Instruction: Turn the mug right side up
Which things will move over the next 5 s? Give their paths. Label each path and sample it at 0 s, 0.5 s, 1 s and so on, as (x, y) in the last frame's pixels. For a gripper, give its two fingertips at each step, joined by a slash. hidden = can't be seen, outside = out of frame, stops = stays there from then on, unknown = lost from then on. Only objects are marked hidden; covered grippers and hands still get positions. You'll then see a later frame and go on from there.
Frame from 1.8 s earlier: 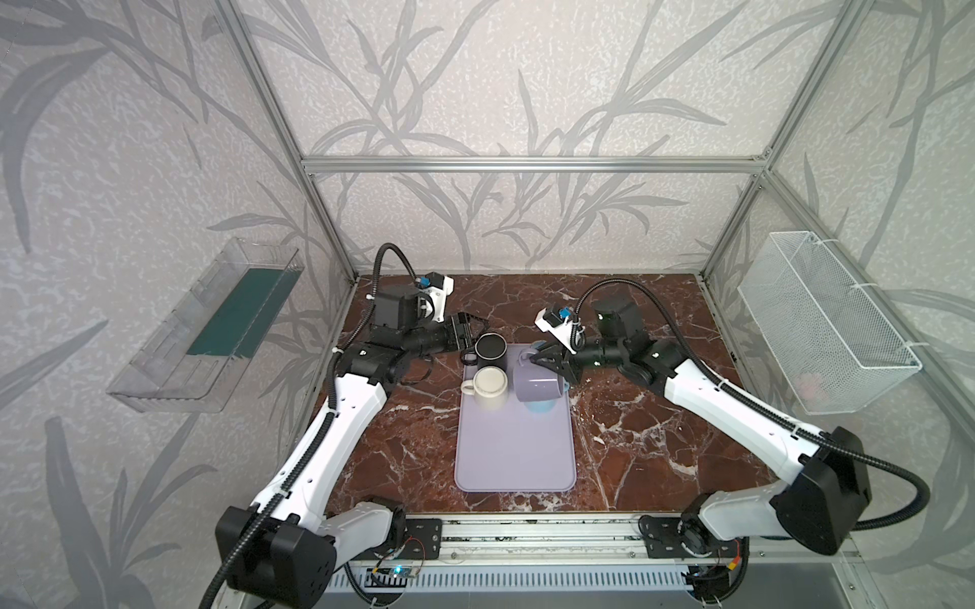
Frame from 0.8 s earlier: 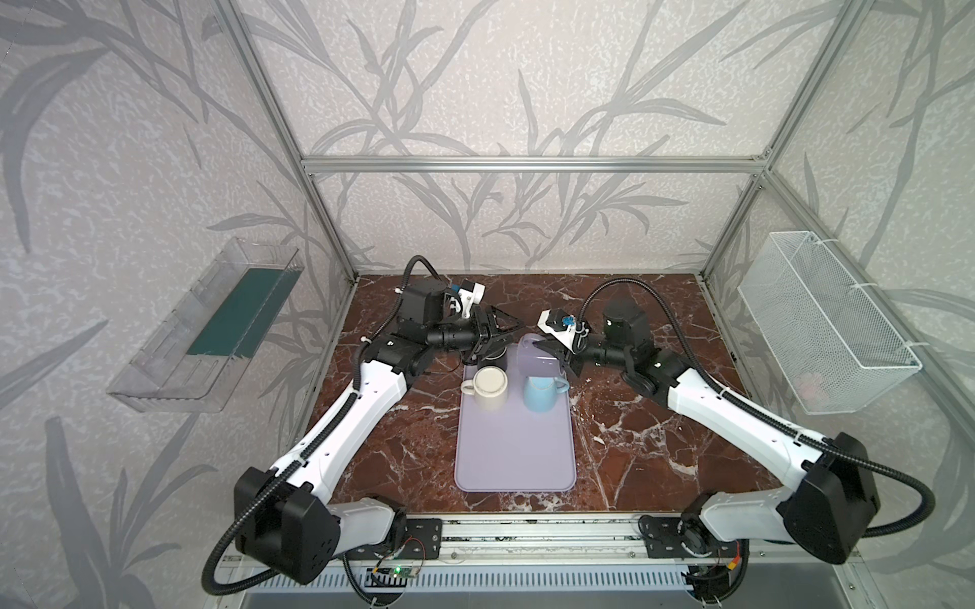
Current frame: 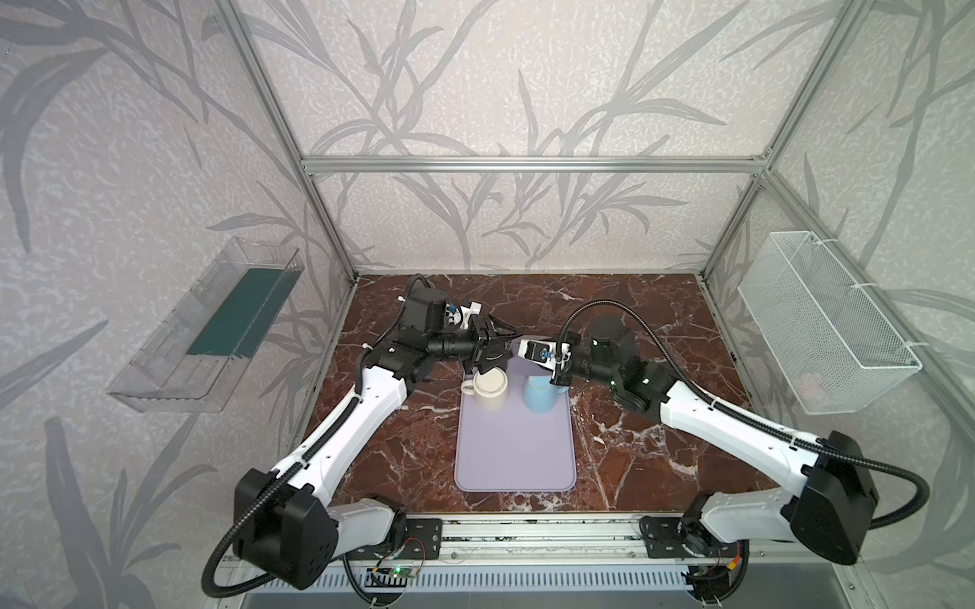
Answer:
lavender mug: (533, 350) (532, 348) (531, 346) (530, 344) (530, 343) (523, 353) (518, 373) (513, 393) (512, 400) stops
robot's left gripper: (513, 353)/(522, 334) (515, 361)/(521, 343) (516, 357)/(519, 346) (515, 359)/(517, 352) (515, 359)/(516, 355) (508, 368)/(509, 364) (497, 399)/(498, 395) (492, 418)/(494, 414) (488, 415)/(491, 408) stops
robot's right gripper: (523, 352)/(524, 345) (518, 357)/(519, 350) (516, 353)/(518, 347) (516, 357)/(517, 350) (516, 360)/(518, 353) (509, 373)/(511, 366) (499, 406)/(501, 398) (495, 426)/(497, 418) stops

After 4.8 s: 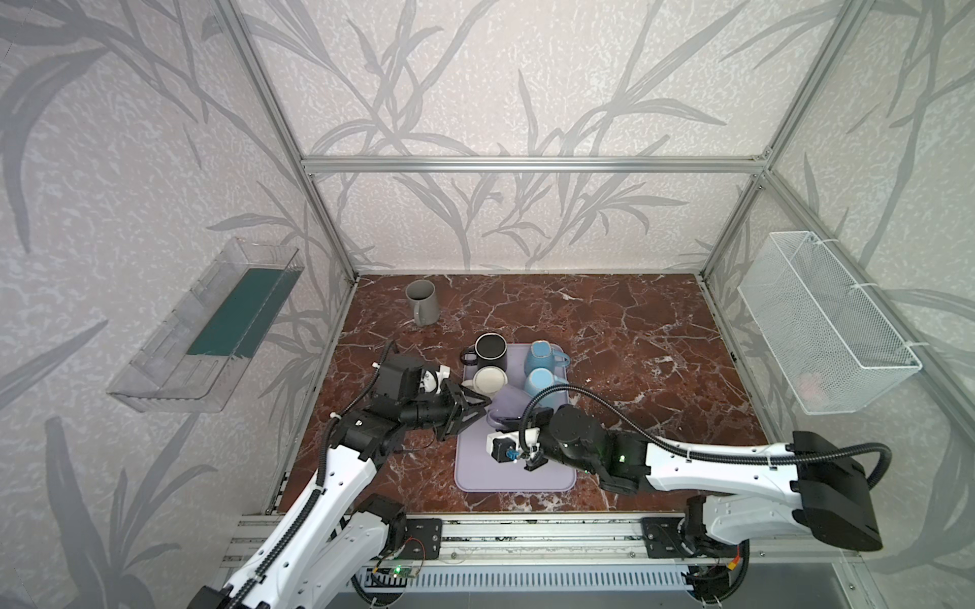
lavender mug: (512, 402) (511, 399) (509, 396) (508, 395) (506, 394) (501, 397) (493, 398) (474, 393) (449, 382) (433, 367) (431, 347)
robot's left gripper: (486, 410)/(490, 401) (487, 414)/(491, 404) (488, 412)/(491, 405) (488, 411)/(491, 405) (489, 409)/(490, 405) (486, 409)/(487, 406) (478, 411)/(480, 407) (457, 401)/(460, 398) (437, 389)/(441, 387) (419, 371)/(424, 369) (422, 354)/(426, 352)
robot's right gripper: (498, 428)/(499, 420) (495, 422)/(496, 414) (493, 420)/(494, 413) (490, 420)/(491, 413) (489, 420)/(490, 413) (487, 422)/(489, 408) (495, 412)/(499, 396) (521, 385)/(528, 370) (534, 380)/(543, 366) (540, 378)/(549, 364) (546, 380)/(555, 366)

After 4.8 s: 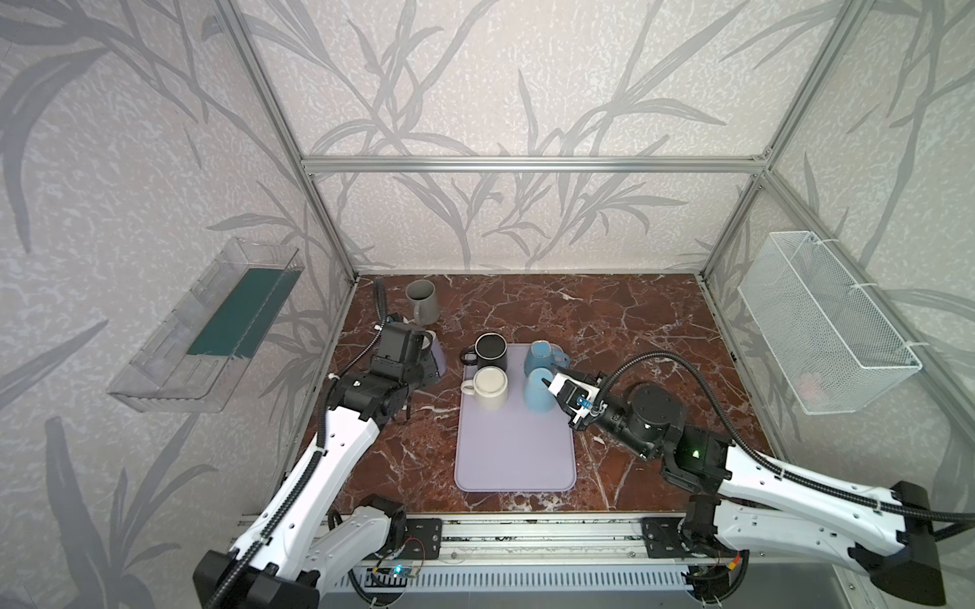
lavender mug: (428, 356) (436, 333) (448, 304) (457, 300) (459, 298) (459, 308) stops
robot's left gripper: (419, 364)/(423, 363) (429, 340)/(433, 339) (442, 310)/(446, 310) (453, 305)/(457, 305) (456, 302)/(460, 303) (457, 310)/(460, 311) (456, 311)/(459, 311) (456, 311)/(459, 311) (453, 308)/(460, 309) (447, 300)/(456, 300) (436, 297)/(446, 296)
robot's right gripper: (544, 378)/(553, 364) (547, 380)/(556, 366) (550, 380)/(559, 366) (554, 380)/(563, 366) (557, 380)/(566, 367) (558, 380)/(568, 366) (559, 380)/(569, 366) (560, 380)/(571, 366) (562, 380)/(572, 366) (563, 379)/(574, 365) (567, 368)/(580, 353)

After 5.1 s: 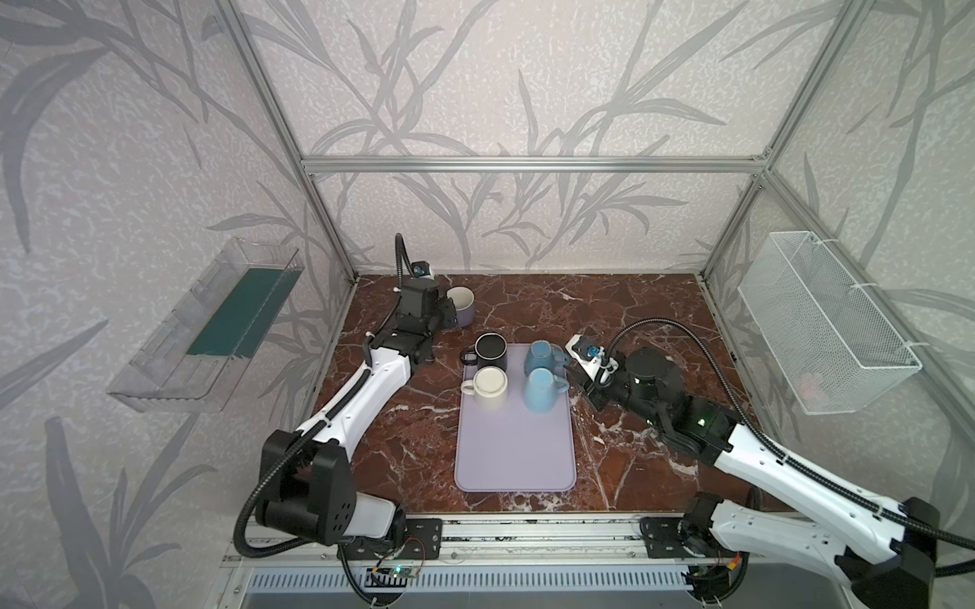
robot's left gripper: (436, 302)/(446, 300) (431, 332)/(442, 329) (429, 337)/(441, 334) stops
robot's right gripper: (565, 366)/(577, 352) (549, 380)/(558, 366) (548, 382)/(558, 367) (545, 383)/(554, 370) (543, 386)/(552, 373) (539, 405)/(548, 393) (545, 408)/(554, 397) (547, 405)/(553, 396) (547, 409)/(552, 401) stops

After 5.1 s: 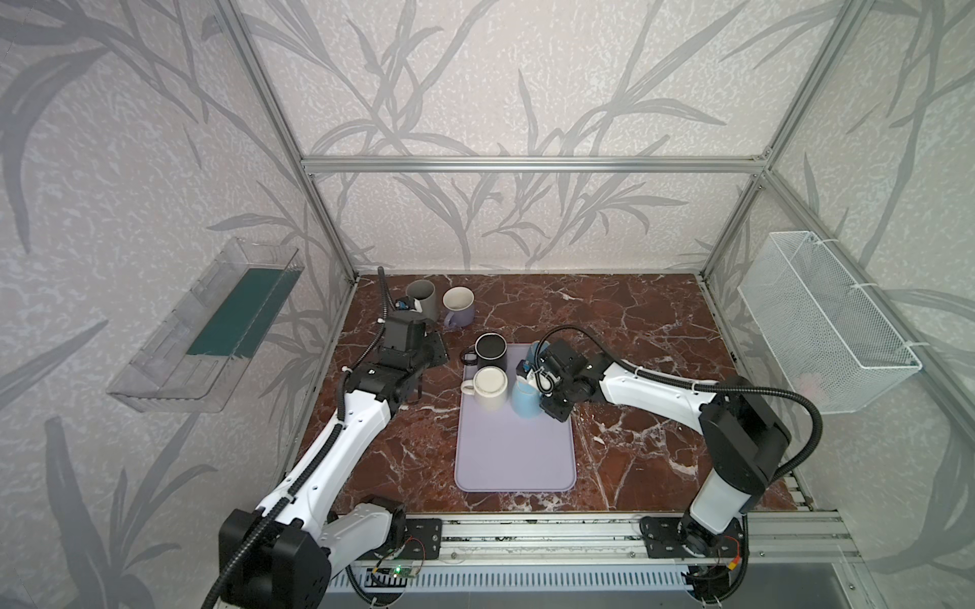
light blue mug: (527, 394) (529, 396) (529, 382) (531, 358) (533, 333) (534, 313) (529, 312) (524, 310) stops
robot's left gripper: (430, 342)/(441, 338) (430, 341)/(442, 338) (434, 340)/(446, 337) (455, 341)/(465, 338) (485, 347)/(492, 347) (504, 348)/(509, 350) (514, 347)/(519, 349) (517, 341)/(522, 344) (519, 338)/(522, 340) stops
robot's right gripper: (544, 407)/(547, 403) (545, 407)/(547, 403) (546, 394)/(549, 390) (553, 361)/(557, 358) (545, 343)/(548, 340) (539, 336)/(541, 333) (534, 334)/(536, 332) (528, 335)/(530, 333) (521, 334)/(523, 332) stops

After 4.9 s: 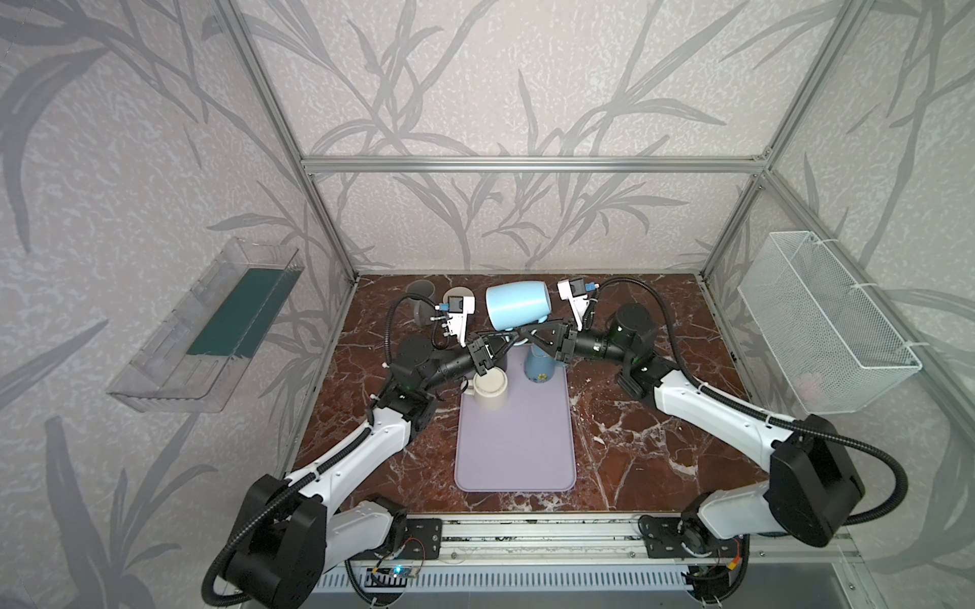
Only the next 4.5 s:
light blue mug: (518, 304) (522, 307) (523, 308) (516, 308) (510, 308) (505, 306) (499, 298) stops
robot's left gripper: (518, 334)/(519, 335) (518, 336)/(520, 336) (514, 334)/(516, 334) (510, 336)/(512, 335) (504, 336)/(506, 335) (499, 325)/(502, 324) (491, 310)/(494, 309) stops
robot's right gripper: (520, 331)/(521, 329) (519, 334)/(522, 331) (525, 336)/(529, 333) (529, 335)/(533, 333) (533, 335)/(538, 332) (547, 337)/(551, 334) (556, 340)/(560, 337) (561, 338)/(566, 336) stops

